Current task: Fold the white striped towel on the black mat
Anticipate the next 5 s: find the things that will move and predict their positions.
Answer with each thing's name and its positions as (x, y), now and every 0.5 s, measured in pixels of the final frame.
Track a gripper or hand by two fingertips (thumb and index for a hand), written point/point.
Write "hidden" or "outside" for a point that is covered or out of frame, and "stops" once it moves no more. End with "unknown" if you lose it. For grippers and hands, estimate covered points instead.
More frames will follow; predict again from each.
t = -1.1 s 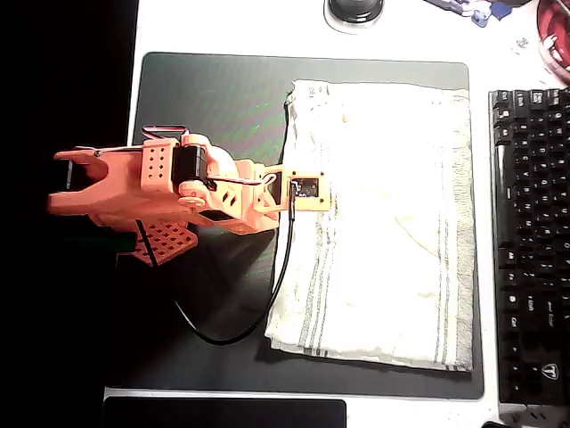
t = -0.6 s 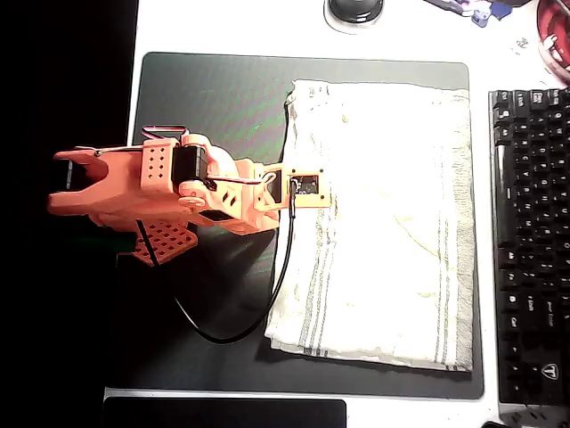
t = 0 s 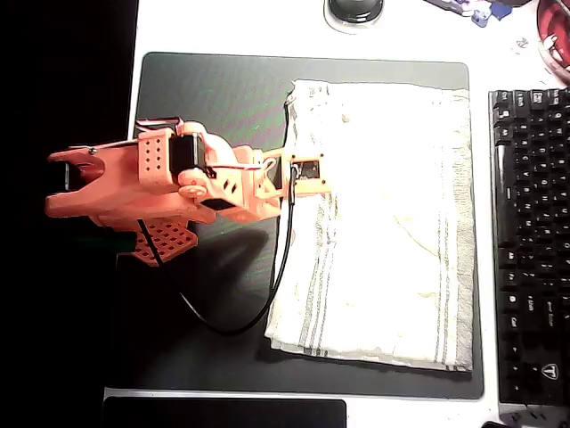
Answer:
white striped towel: (374, 225) (374, 225) (374, 225) (374, 225) (374, 225) (374, 224) (375, 224) (374, 239) (372, 269) (371, 290) (372, 292)
orange robot gripper: (275, 216)/(281, 210) (306, 163)/(315, 155) (336, 114)/(359, 108) (358, 83)/(391, 79) (361, 86)/(389, 83) (362, 89)/(373, 87) (363, 89)/(372, 87) (365, 141)/(374, 139) (352, 238)/(360, 240) (340, 313)/(348, 317) (323, 311)/(344, 317)
human hand: outside outside outside (97, 344)/(123, 323) (100, 347)/(129, 327) (97, 352)/(125, 334) (64, 367)/(90, 347) outside outside outside outside

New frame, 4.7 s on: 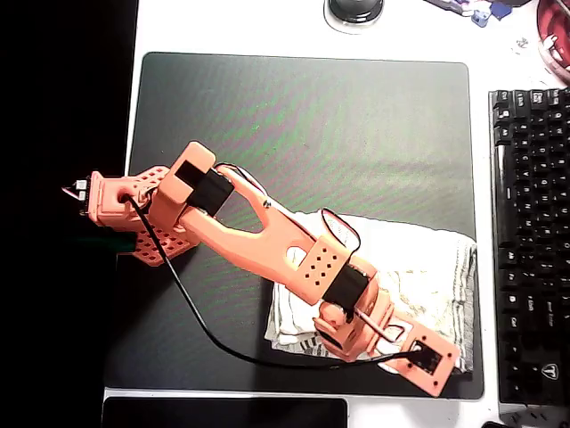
orange robot gripper: (334, 326)/(344, 332) (313, 298)/(344, 305) (281, 312)/(291, 316) (331, 320)/(340, 319) (392, 335)/(400, 333) (427, 348)/(437, 345) (398, 329)/(408, 328) (341, 294)/(350, 293) (284, 259)/(292, 258) (275, 245)/(283, 242) (278, 236)/(285, 232)

